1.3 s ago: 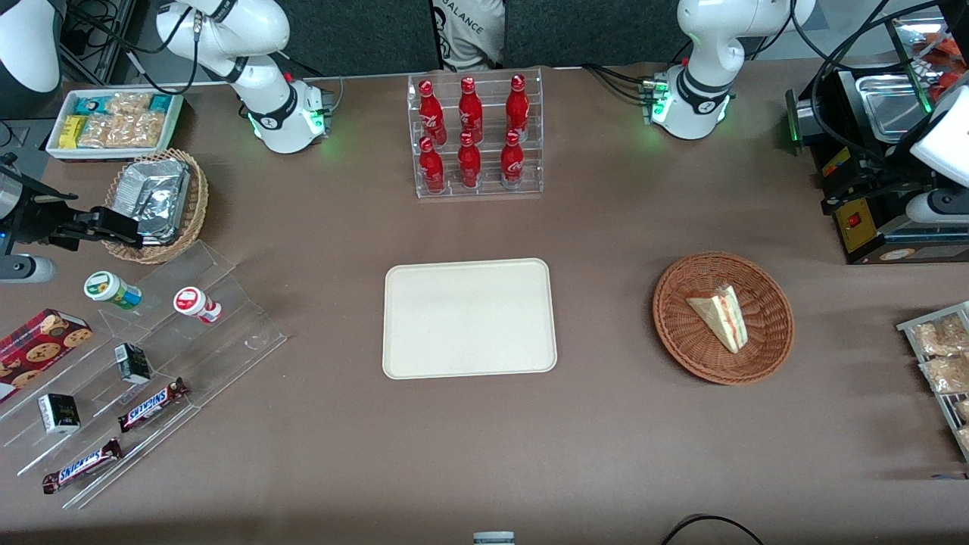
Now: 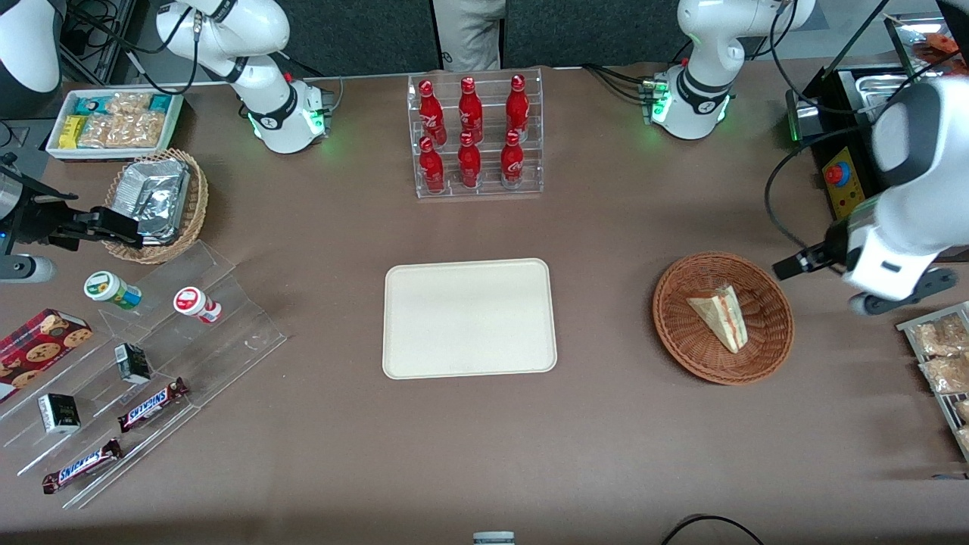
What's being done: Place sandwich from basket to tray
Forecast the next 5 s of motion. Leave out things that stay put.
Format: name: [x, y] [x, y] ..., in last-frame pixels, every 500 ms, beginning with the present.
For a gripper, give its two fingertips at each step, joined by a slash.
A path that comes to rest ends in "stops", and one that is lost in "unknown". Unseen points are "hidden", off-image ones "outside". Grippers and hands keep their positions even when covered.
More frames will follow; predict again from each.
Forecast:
wrapped triangular sandwich: [721, 316] [721, 316] [721, 316] [721, 317] [724, 317] [726, 318] [669, 319] [576, 328] [505, 326] [481, 321] [477, 320]
gripper: [779, 272]/[828, 253] [745, 306]/[783, 282] [719, 324]/[752, 298] [705, 319]/[736, 295] [705, 314]/[725, 298] [720, 307]/[727, 302] [663, 302]/[670, 298] [563, 305]/[571, 303] [495, 312]/[503, 311] [477, 302]/[484, 302] [475, 311]/[482, 310]

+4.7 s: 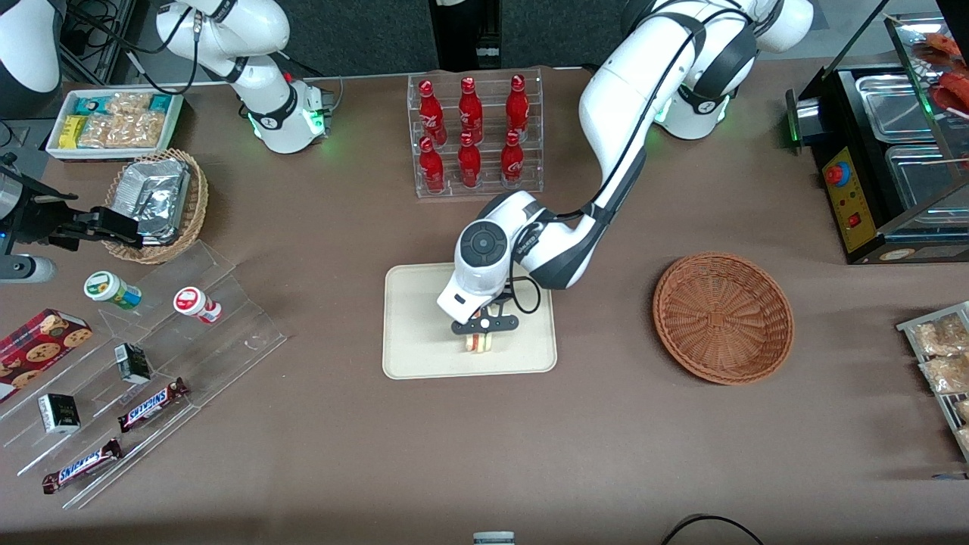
gripper: [476, 307]/[483, 306] [474, 312]/[483, 311] [461, 314]/[496, 310] [496, 329]/[537, 319] [578, 315]/[619, 307] [648, 303]/[690, 300] [700, 283]/[746, 282] [730, 260]/[779, 260] [765, 223]/[822, 222] [792, 196]/[855, 194] [804, 196]/[868, 193]

